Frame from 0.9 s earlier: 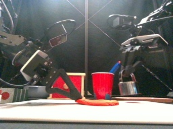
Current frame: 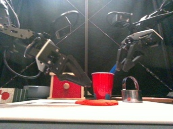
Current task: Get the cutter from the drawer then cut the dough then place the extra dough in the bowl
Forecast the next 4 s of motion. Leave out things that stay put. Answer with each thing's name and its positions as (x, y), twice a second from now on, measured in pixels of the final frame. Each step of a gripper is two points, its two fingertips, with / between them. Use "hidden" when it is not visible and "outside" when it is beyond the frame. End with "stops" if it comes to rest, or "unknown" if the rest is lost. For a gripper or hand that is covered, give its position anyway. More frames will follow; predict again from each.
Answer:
orange dough ring: (97, 102) (97, 102) (97, 102) (88, 77) (71, 56) (52, 62) (43, 76) hidden hidden
robot's left gripper: (80, 78)/(82, 77) (81, 94)/(83, 95) (80, 96)/(81, 97) (82, 68)/(84, 66) (69, 44)/(71, 42) (44, 53)/(47, 51) (38, 69)/(43, 68) (38, 69)/(43, 68) (48, 59)/(52, 56)
robot's right gripper: (129, 65)/(118, 65) (129, 62)/(118, 64) (129, 63)/(119, 65) (121, 56)/(112, 59) (108, 46)/(102, 51) (106, 50)/(101, 55) (102, 51)/(98, 56) (102, 50)/(98, 56) (93, 33)/(90, 41)

